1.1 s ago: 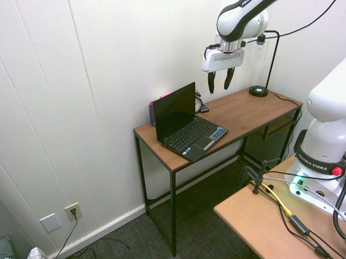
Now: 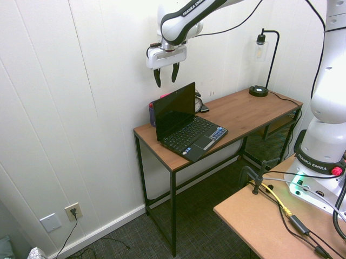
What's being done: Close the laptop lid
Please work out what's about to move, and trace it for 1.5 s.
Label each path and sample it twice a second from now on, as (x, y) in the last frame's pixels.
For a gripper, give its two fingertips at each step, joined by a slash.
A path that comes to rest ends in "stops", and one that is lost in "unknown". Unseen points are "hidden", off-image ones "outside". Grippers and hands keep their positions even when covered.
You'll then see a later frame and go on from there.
robot gripper: (159, 87)/(174, 83) (161, 95)/(171, 92) (171, 99)/(175, 98) (183, 106)/(186, 105)

